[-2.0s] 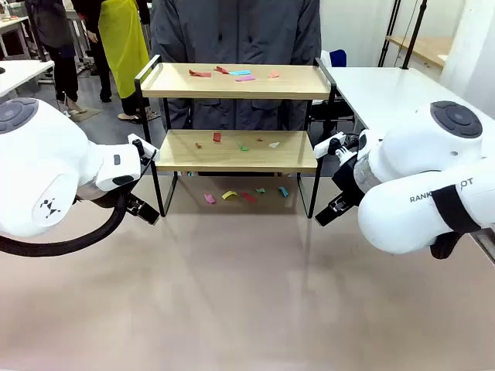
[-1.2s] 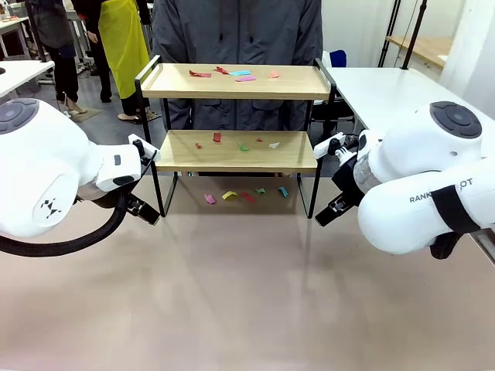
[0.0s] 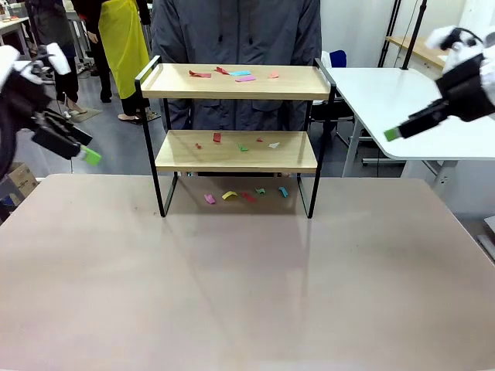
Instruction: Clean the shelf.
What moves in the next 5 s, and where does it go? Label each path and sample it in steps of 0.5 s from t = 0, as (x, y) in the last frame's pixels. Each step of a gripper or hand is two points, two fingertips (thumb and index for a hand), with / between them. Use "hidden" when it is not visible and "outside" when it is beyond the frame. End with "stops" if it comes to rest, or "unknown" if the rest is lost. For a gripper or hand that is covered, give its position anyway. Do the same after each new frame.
teal microfiber duster: hidden hidden hidden hidden hidden hidden hidden hidden hidden (174, 125) (134, 101)
human hand: outside outside outside outside outside outside outside outside outside (159, 138)/(170, 142) (111, 105)/(128, 116)
robot's left gripper: (99, 162)/(92, 142) (76, 167)/(79, 148) (75, 170)/(78, 152) (53, 157)/(59, 139) (39, 150)/(45, 129) (36, 144)/(42, 122) (37, 148)/(43, 125) stops
robot's right gripper: (408, 122)/(384, 135) (441, 144)/(429, 157) (439, 145)/(427, 157) (454, 128)/(445, 137) (456, 128)/(450, 136) (464, 122)/(458, 129) stops

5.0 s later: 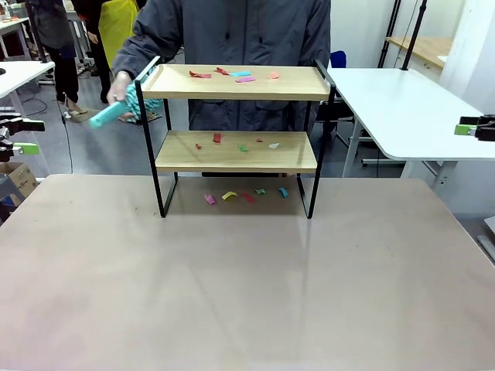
teal microfiber duster: (134, 101) (122, 96) (121, 92) (121, 88) (119, 86) (117, 85) stops
human hand: (111, 105)/(128, 116) (99, 104)/(118, 117) (98, 99)/(118, 113) (97, 100)/(118, 111) (94, 100)/(115, 111) (93, 100)/(113, 112) stops
robot's left gripper: (38, 149)/(44, 126) (38, 149)/(44, 126) (38, 149)/(44, 126) (29, 134)/(33, 113) outside (29, 55)/(8, 39) (79, 80)/(48, 69) (77, 78)/(46, 66) (99, 88)/(65, 79) (112, 120)/(76, 110) (106, 128)/(82, 122)

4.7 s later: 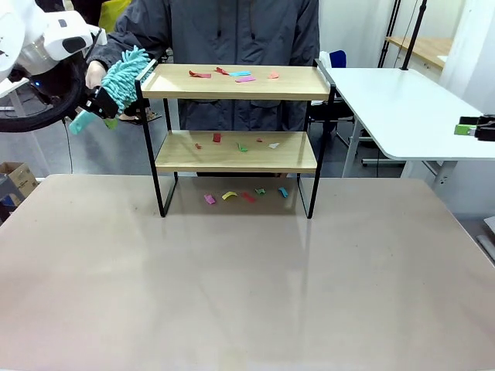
teal microfiber duster: (114, 87) (117, 89) (119, 92) (115, 96) (114, 98) (97, 105) (75, 114) (53, 122) (56, 222) (59, 251) (57, 252)
human hand: (90, 100)/(110, 114) (92, 102)/(113, 115) (94, 103)/(117, 116) (92, 101)/(112, 126) outside outside outside outside outside outside (229, 108)/(228, 120)
robot's left gripper: (113, 125)/(77, 116) (99, 128)/(89, 126) (96, 129)/(89, 127) (91, 129)/(86, 129) (93, 131)/(87, 130) (70, 130)/(64, 128) outside outside outside outside outside

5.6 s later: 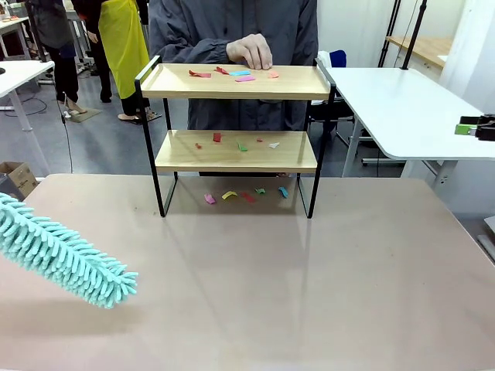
teal microfiber duster: (57, 252) (57, 252) (61, 248) (108, 204) (182, 135) (256, 66) (291, 51) (308, 46) (295, 37) (298, 49) (301, 65)
robot's left gripper: outside outside outside outside (125, 102)/(124, 97) (183, 84)/(180, 80) (204, 80)/(199, 76) (264, 92)/(256, 90) (281, 65)/(273, 64) (298, 78)/(290, 77) (302, 90)/(295, 90)

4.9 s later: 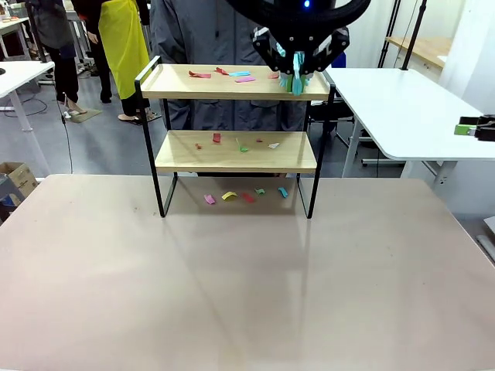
teal microfiber duster: (299, 61) (303, 74) (283, 73) (225, 65) (152, 58) (132, 54) (151, 39) (175, 29) (189, 46) (180, 69) (141, 60)
long red paper scrap: (200, 74) (200, 74) (200, 74) (200, 74) hidden (151, 188) stops
twisted red paper scrap: (221, 70) (221, 70) (221, 70) (221, 70) hidden (186, 147) stops
light blue paper scrap: (240, 73) (240, 73) (240, 73) hidden hidden (141, 188) stops
pink paper scrap: (245, 79) (245, 79) (240, 79) (212, 82) (159, 87) (158, 88) (158, 88) (158, 88) (158, 88) hidden (128, 99)
orange paper scrap: (273, 74) (273, 74) hidden hidden hidden (178, 193) stops
robot's left gripper: (299, 87)/(291, 86) (307, 108)/(299, 108) (296, 107)/(289, 107) (218, 92)/(210, 90) (133, 79)/(125, 75) (115, 72)/(106, 68) (125, 69)/(116, 65) (148, 46)/(139, 44) (174, 70)/(166, 69) (164, 110)/(157, 110) (115, 101)/(106, 100)

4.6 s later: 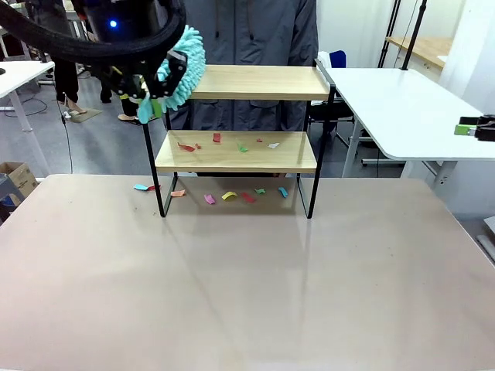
teal microfiber duster: (175, 70) (133, 58) (140, 31) (166, 46) (162, 106) (123, 209) (122, 226) (120, 242) stops
robot's left gripper: (157, 112)/(149, 112) (107, 95)/(98, 94) (118, 62)/(108, 59) (138, 52)/(130, 50) (47, 76)/(44, 72) outside (3, 218)/(5, 212) outside stops

